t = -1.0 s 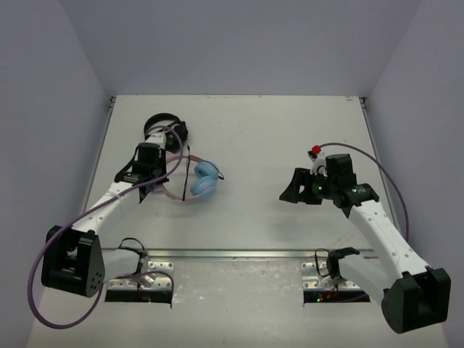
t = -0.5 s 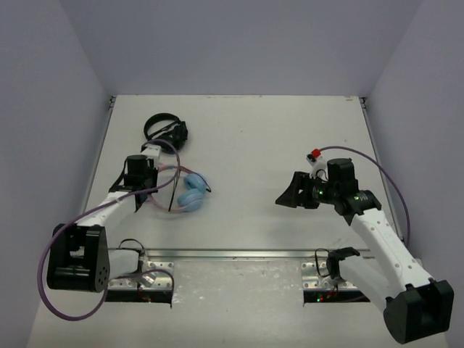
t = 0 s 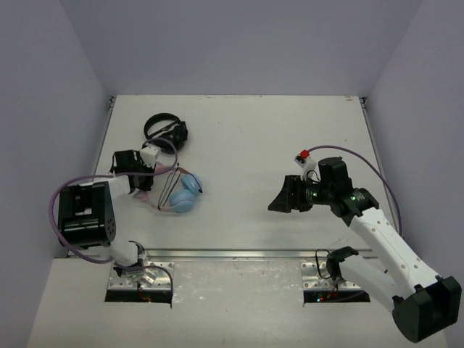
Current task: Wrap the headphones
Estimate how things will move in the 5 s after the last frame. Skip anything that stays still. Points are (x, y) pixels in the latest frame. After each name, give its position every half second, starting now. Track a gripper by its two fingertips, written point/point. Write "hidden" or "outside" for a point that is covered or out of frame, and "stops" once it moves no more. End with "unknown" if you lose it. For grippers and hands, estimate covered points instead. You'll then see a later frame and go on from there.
pink and blue cat-ear headphones: (173, 190) (158, 185) (154, 183) stops
robot's left gripper: (150, 182)/(151, 182) (136, 176)/(137, 176) (122, 167)/(142, 175) (104, 137)/(130, 135) (107, 158)/(136, 146) (119, 178)/(150, 170) (119, 174)/(149, 166) (117, 170)/(149, 162) (117, 169)/(148, 161) (115, 169)/(147, 161) (106, 154)/(139, 145)
robot's right gripper: (269, 208)/(280, 206) (265, 213)/(277, 210) (267, 214)/(279, 211) (271, 207)/(285, 202) (307, 161)/(338, 155) (332, 190)/(365, 187) (335, 190)/(369, 188) (330, 188)/(363, 186) (328, 185)/(361, 183) (328, 186)/(361, 185) (340, 179)/(376, 179)

